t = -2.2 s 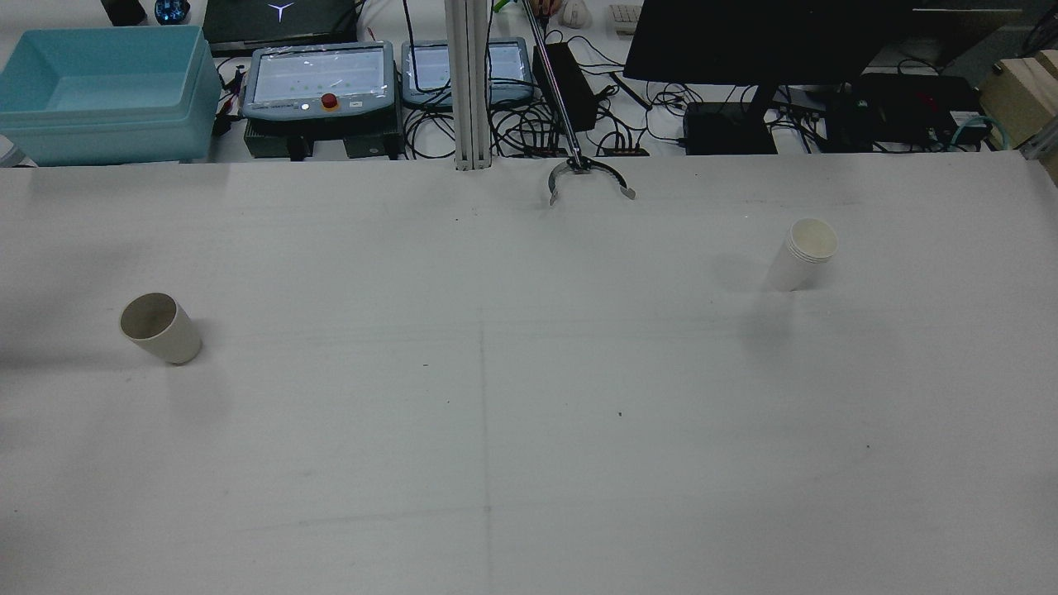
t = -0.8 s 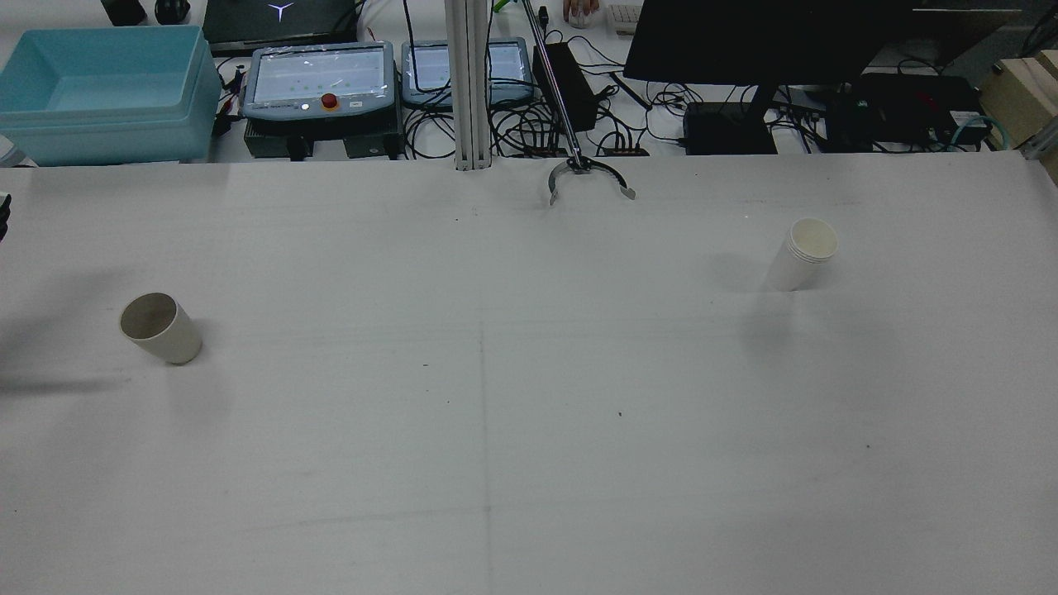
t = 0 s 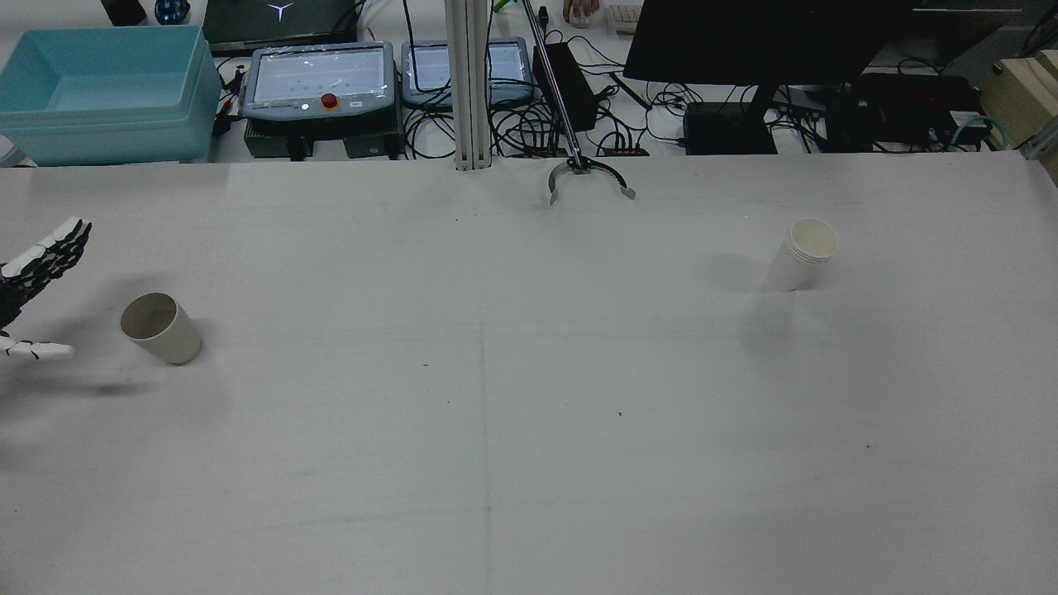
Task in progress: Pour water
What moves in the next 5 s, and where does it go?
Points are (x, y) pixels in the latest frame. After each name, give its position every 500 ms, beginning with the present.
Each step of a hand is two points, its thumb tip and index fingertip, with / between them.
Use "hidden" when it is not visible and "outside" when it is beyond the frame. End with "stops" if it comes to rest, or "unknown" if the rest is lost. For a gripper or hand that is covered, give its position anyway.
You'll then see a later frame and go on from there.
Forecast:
left robot hand: (73, 350)/(83, 220) (102, 360)/(117, 236) (129, 359)/(144, 237) (153, 362)/(164, 243) (158, 363)/(171, 243) (163, 360)/(173, 243) (168, 358)/(178, 241) (173, 355)/(182, 240) (174, 355)/(184, 243) (173, 358)/(190, 253) (172, 355)/(199, 275)

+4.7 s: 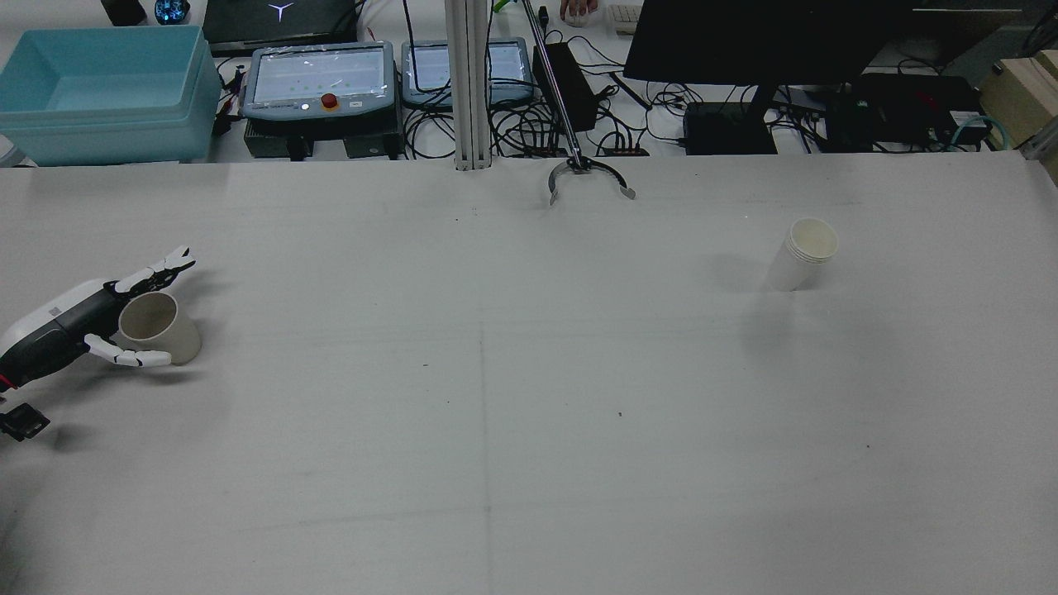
beige paper cup: (160, 329) (160, 329) (161, 326) (166, 318) (178, 295) (179, 276) (176, 269) (172, 271) stops
left robot hand: (172, 359)/(195, 261) (172, 354)/(202, 283) (173, 351)/(198, 297) (179, 342)/(199, 299) (194, 318)/(212, 275) (197, 299)/(215, 254) (194, 292)/(212, 245) (190, 293)/(206, 246) stops
right robot hand: outside outside outside outside outside outside (937, 181)/(952, 114) (875, 210)/(882, 146) (841, 222)/(850, 158) (817, 237)/(826, 172) (807, 252)/(814, 189)

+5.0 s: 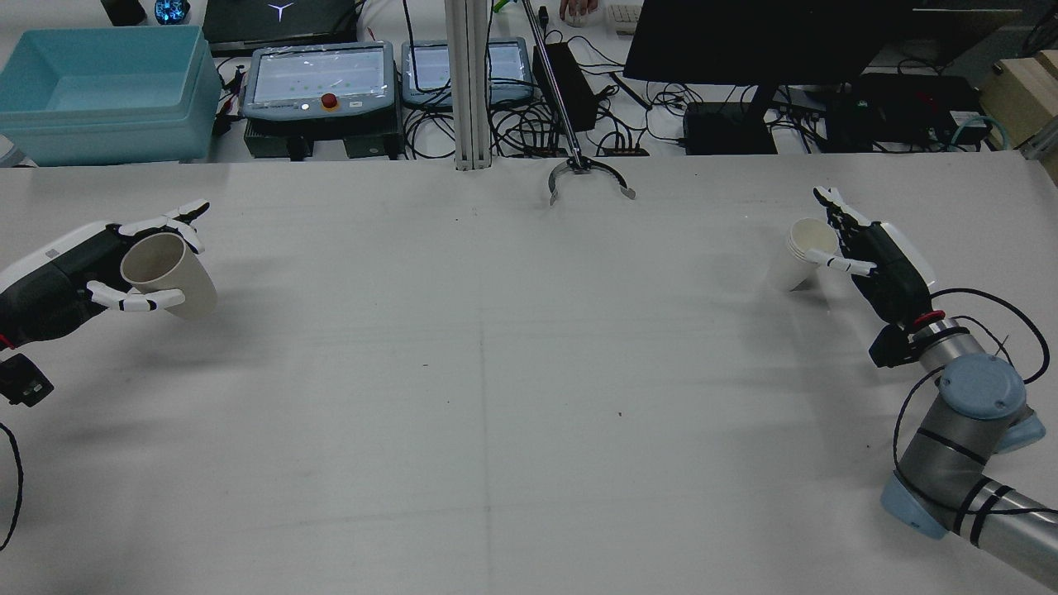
beige paper cup: (167, 274) (167, 274) (165, 274) (165, 274) (165, 274) (165, 274) (165, 274) (165, 276) (166, 276) (176, 270) (234, 243)
white paper cup: (803, 253) (803, 253) (803, 253) (803, 253) (803, 253) (803, 253) (803, 253) (803, 254) (805, 257) (807, 247) (827, 210)
left robot hand: (185, 296)/(200, 251) (183, 296)/(200, 251) (183, 296)/(198, 251) (183, 294)/(197, 250) (182, 294)/(197, 250) (182, 294)/(197, 251) (182, 295)/(197, 251) (182, 296)/(198, 251) (184, 296)/(199, 251) (194, 290)/(209, 245) (251, 264)/(267, 218)
right robot hand: (807, 253)/(813, 190) (805, 257)/(815, 195) (812, 249)/(821, 186) (821, 242)/(829, 182) (804, 246)/(818, 189) (794, 254)/(805, 199) (786, 257)/(793, 203) (782, 257)/(781, 215) (784, 259)/(779, 242) (786, 245)/(781, 230) (804, 208)/(798, 193)

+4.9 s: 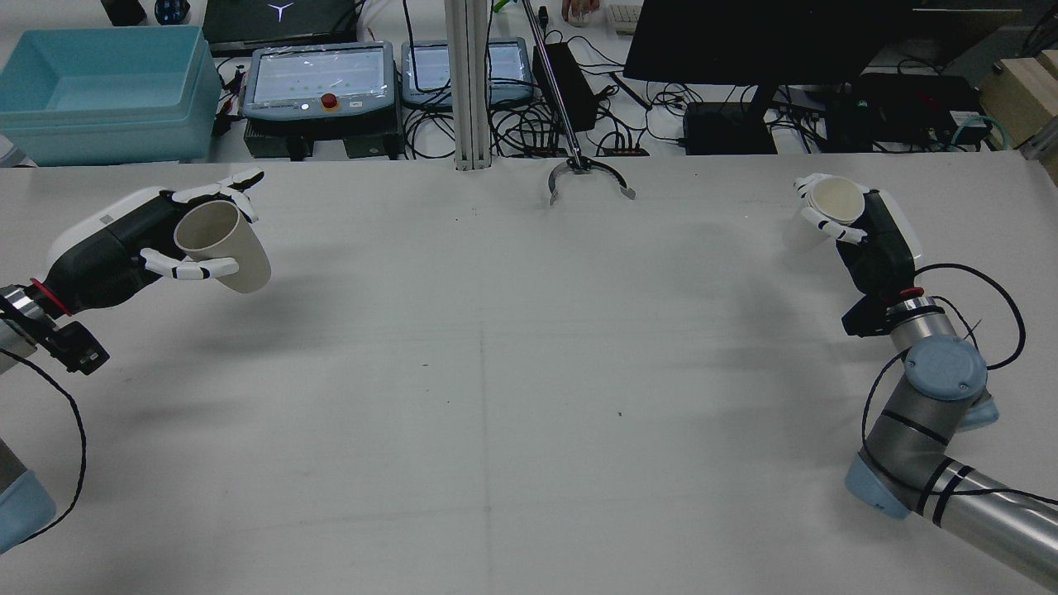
beige paper cup: (222, 245) (311, 234) (378, 257) (481, 289) (548, 318) (556, 326) (558, 325) (563, 318) (564, 310) (565, 303) (494, 224)
white paper cup: (827, 213) (831, 193) (830, 180) (828, 173) (822, 167) (768, 123) (709, 98) (657, 155) (625, 215) (626, 205) (741, 105)
left robot hand: (238, 266)/(255, 220) (327, 254)/(345, 210) (396, 279)/(413, 234) (499, 316)/(517, 268) (564, 348)/(580, 295) (571, 357)/(588, 304) (572, 355)/(589, 302) (578, 346)/(594, 290) (580, 338)/(594, 281) (580, 330)/(595, 272) (513, 246)/(528, 197)
right robot hand: (803, 212)/(798, 195) (809, 190)/(798, 181) (810, 177)/(798, 168) (809, 169)/(796, 158) (801, 167)/(789, 153) (735, 133)/(732, 117) (666, 125)/(668, 86) (619, 200)/(616, 135) (590, 262)/(589, 184) (581, 250)/(588, 175) (692, 141)/(709, 84)

